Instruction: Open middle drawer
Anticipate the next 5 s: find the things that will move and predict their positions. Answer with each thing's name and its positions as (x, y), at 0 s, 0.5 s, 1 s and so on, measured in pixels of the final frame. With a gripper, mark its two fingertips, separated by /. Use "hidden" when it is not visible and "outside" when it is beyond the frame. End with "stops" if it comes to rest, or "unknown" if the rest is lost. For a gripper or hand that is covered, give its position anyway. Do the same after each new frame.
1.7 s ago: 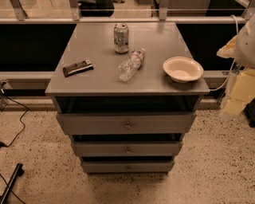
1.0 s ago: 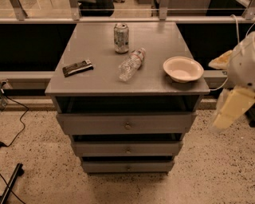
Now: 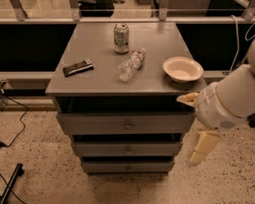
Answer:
robot gripper: (177, 99)/(190, 165) (170, 129)/(185, 191) (168, 137)/(180, 196) (159, 138)/(173, 193) (150, 145)/(161, 195) (147, 147)/(160, 196) (147, 148)/(159, 195) (149, 148)/(158, 191) (153, 144)/(160, 184) (156, 139)/(161, 177) (156, 137)/(159, 168)

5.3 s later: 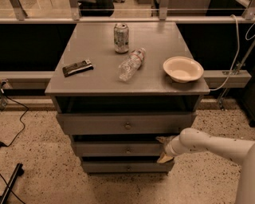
gray wooden drawer: (127, 146) (127, 148) (127, 149) (127, 155) stops
robot gripper: (157, 138)/(158, 162) (157, 142)/(158, 162) (157, 146)/(157, 162) (156, 155)/(157, 169) (157, 147)/(158, 174) (155, 145)/(159, 180) (154, 144)/(160, 186) (153, 146)/(161, 188) (153, 149)/(163, 189) (155, 149)/(164, 187) (156, 149)/(163, 183)

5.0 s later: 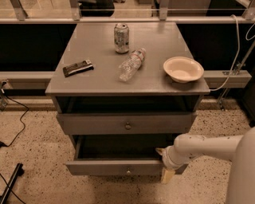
gray wooden drawer: (127, 156) (127, 156) (127, 157) (127, 160) (127, 161) (127, 161) (127, 161) (127, 161) (127, 161) (127, 162) (127, 163)
robot gripper: (156, 149)/(163, 183) (157, 155)/(162, 182) (158, 159)/(162, 182) (158, 167)/(163, 188) (157, 170)/(161, 186) (154, 168)/(157, 174) (152, 165)/(154, 167) (152, 163)/(154, 166) (152, 162)/(153, 165) (151, 165)/(153, 168) (151, 169)/(153, 171)

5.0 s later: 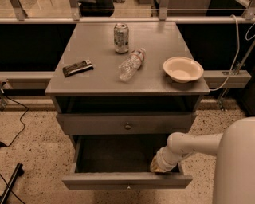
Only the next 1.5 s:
robot gripper: (151, 169)/(153, 171) (151, 171)/(153, 174) (153, 175)/(155, 178) (155, 178)/(156, 181)

